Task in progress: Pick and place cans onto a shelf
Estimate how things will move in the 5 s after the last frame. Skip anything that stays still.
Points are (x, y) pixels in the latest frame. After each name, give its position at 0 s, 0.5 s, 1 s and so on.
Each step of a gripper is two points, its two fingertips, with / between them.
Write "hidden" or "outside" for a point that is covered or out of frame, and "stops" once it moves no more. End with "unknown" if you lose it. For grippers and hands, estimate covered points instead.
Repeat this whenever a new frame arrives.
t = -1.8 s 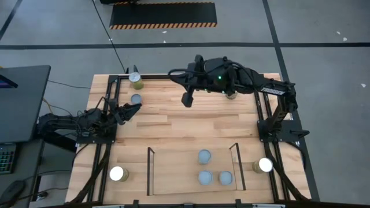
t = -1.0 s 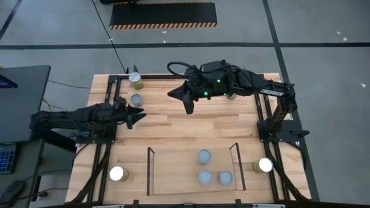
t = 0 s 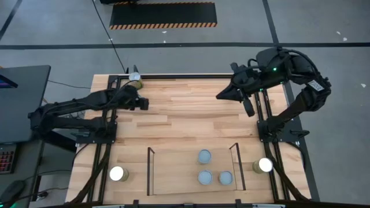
small can with grey-blue lid: hidden (136, 101) (137, 101) (140, 101) (157, 104) (173, 107) hidden hidden hidden hidden hidden
robot's left gripper: (141, 103)/(149, 103) (133, 99)/(145, 98) (130, 98)/(142, 96) (133, 100)/(144, 98) (147, 98)/(156, 100) (171, 103)/(178, 109) (195, 116)/(196, 126) (197, 118)/(198, 129) (191, 118)/(194, 127) stops
robot's right gripper: (216, 99)/(216, 99) (210, 93)/(210, 93) (203, 90)/(203, 89) (203, 90)/(203, 89) (206, 93)/(206, 92) (215, 97)/(215, 97) (225, 111)/(224, 110) (237, 112)/(237, 112) (233, 122)/(233, 122) (232, 121)/(232, 121) (231, 119)/(232, 118)

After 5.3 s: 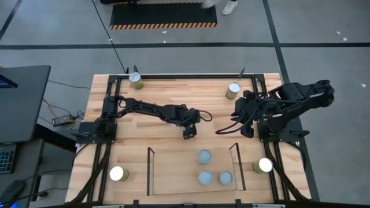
small can with grey-blue lid: hidden (190, 124) (190, 124) hidden (190, 124) hidden hidden hidden (224, 147) (223, 155) hidden
robot's left gripper: (189, 117)/(192, 129) (182, 114)/(186, 126) (164, 107)/(167, 119) (145, 112)/(151, 124) (147, 113)/(152, 125) (142, 113)/(147, 125) (139, 107)/(144, 119) (138, 103)/(143, 115) (151, 100)/(158, 110) (157, 94)/(165, 104) (156, 100)/(163, 110)
robot's right gripper: (231, 120)/(231, 116) (225, 119)/(227, 109) (205, 126)/(207, 110) (193, 134)/(193, 120) (189, 127)/(189, 114) (188, 129)/(188, 116) (188, 129)/(189, 118) (193, 130)/(194, 120) (211, 140)/(211, 128) (231, 165)/(232, 152) (220, 161)/(221, 148)

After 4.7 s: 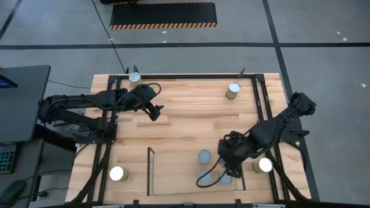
green can with silver lid: (232, 91) (232, 91) (232, 91) (232, 91) (232, 91) (232, 91) (232, 91) (232, 91) (232, 92) (219, 99) (204, 107)
robot's right gripper: (225, 165)/(226, 153) (220, 163)/(220, 151) (222, 163)/(221, 151) (222, 165)/(221, 150) (219, 155)/(219, 139) (223, 119)/(230, 105) (228, 87)/(240, 83) (229, 84)/(241, 82) (227, 89)/(239, 87) (221, 90)/(231, 88) (201, 98)/(212, 94)

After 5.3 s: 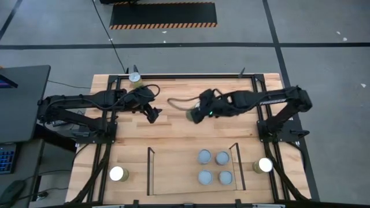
green can with silver lid: (194, 113) (180, 135) hidden hidden hidden hidden hidden (185, 159) stops
robot's left gripper: (155, 100)/(163, 110) (150, 105)/(156, 116) (150, 106)/(157, 116) (150, 106)/(157, 116) (150, 106)/(157, 116) (150, 106)/(157, 116) (150, 106)/(157, 116) (150, 106)/(157, 116) (150, 106)/(157, 116) (150, 106)/(157, 116) (141, 92)/(150, 100)
robot's right gripper: (193, 111)/(203, 106) (176, 140)/(185, 131) (181, 156)/(191, 147) (180, 160)/(189, 150) (179, 162)/(188, 152) (178, 161)/(188, 150) (182, 148)/(191, 136) (194, 146)/(198, 137) (191, 149)/(194, 141) (190, 151)/(194, 144) (191, 139)/(195, 131)

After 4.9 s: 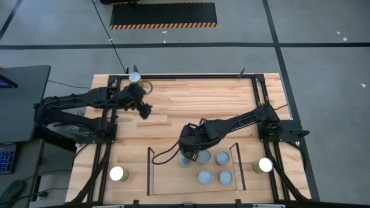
green can with silver lid: (136, 81) hidden (136, 81) (137, 81) (138, 80) (144, 81) (151, 102) (159, 129) (166, 155) (179, 174) hidden
robot's left gripper: (144, 97)/(153, 106) (131, 79)/(142, 84) (129, 79)/(141, 79) (130, 79)/(141, 78) (132, 78)/(143, 77) (138, 77)/(148, 78) (151, 80)/(157, 86) (160, 118)/(162, 129) (165, 146)/(165, 161) (179, 166)/(178, 185) (184, 176)/(185, 193)
robot's right gripper: (191, 144)/(195, 136) (197, 117)/(202, 109) (204, 95)/(210, 87) (206, 84)/(211, 77) (204, 83)/(209, 75) (203, 84)/(208, 76) (203, 85)/(208, 77) (201, 93)/(206, 85) (201, 103)/(206, 96) (205, 116)/(208, 106) (217, 142)/(219, 131)

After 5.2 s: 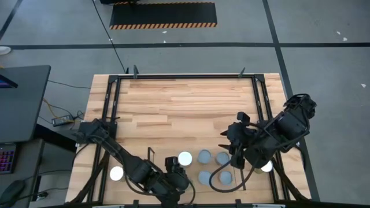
robot's left gripper: (184, 174)/(185, 191) (186, 174)/(186, 190) (186, 173)/(187, 188) (187, 172)/(188, 187) (187, 171)/(188, 188) (188, 172)/(189, 189) (191, 170)/(192, 189) (166, 182)/(166, 201) (135, 180)/(138, 199) (113, 163)/(114, 181) (111, 171)/(105, 188)
robot's right gripper: (219, 145)/(221, 134) (218, 147)/(220, 137) (218, 150)/(220, 140) (217, 151)/(220, 141) (217, 151)/(220, 141) (217, 151)/(220, 141) (217, 151)/(219, 141) (217, 152)/(219, 142) (216, 151)/(217, 141) (206, 142)/(209, 132) (201, 131)/(207, 122)

